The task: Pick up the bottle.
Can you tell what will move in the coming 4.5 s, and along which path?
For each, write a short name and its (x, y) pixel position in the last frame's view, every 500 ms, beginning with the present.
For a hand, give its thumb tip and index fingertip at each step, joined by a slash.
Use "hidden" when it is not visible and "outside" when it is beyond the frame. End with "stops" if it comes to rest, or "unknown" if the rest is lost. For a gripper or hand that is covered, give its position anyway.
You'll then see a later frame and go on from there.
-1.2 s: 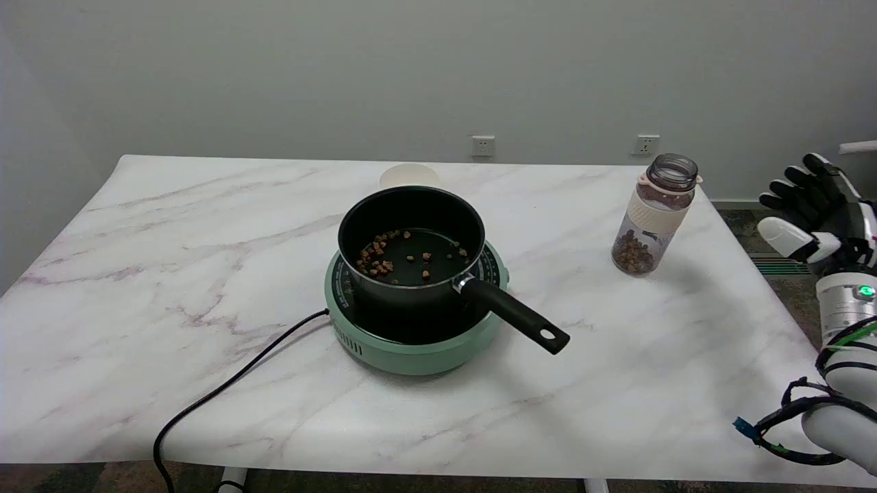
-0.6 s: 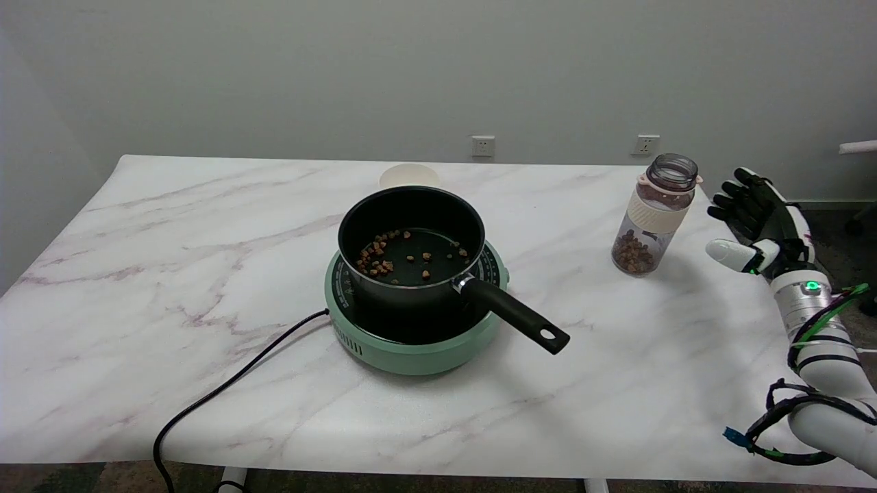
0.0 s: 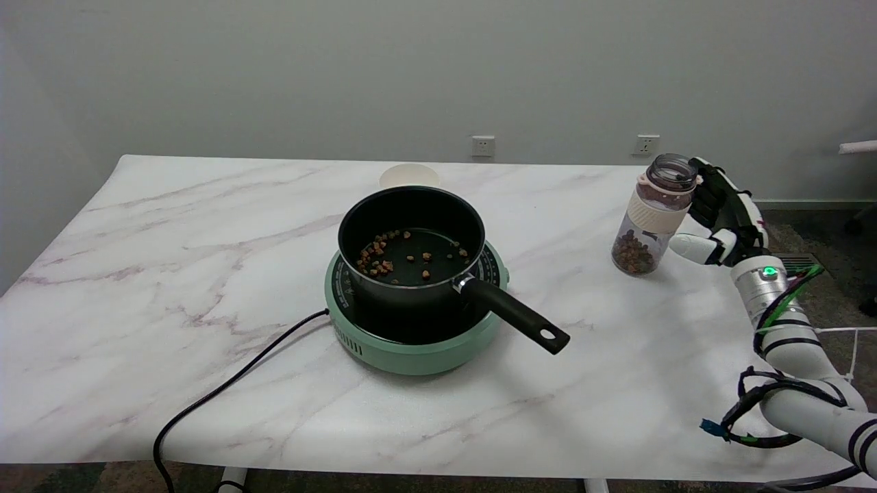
clear bottle with brown pellets: (654, 215) (653, 215) (652, 215) (652, 215) (658, 217) (664, 219) (670, 213) (670, 193) (648, 165) (625, 149)
right robot hand: (671, 241)/(689, 160) (661, 241)/(677, 160) (650, 240)/(665, 160) (638, 236)/(654, 161) (631, 224)/(650, 172) (636, 221)/(650, 183) (641, 213)/(656, 177) (640, 194)/(653, 156) (619, 174)/(626, 130) (599, 166)/(600, 116)

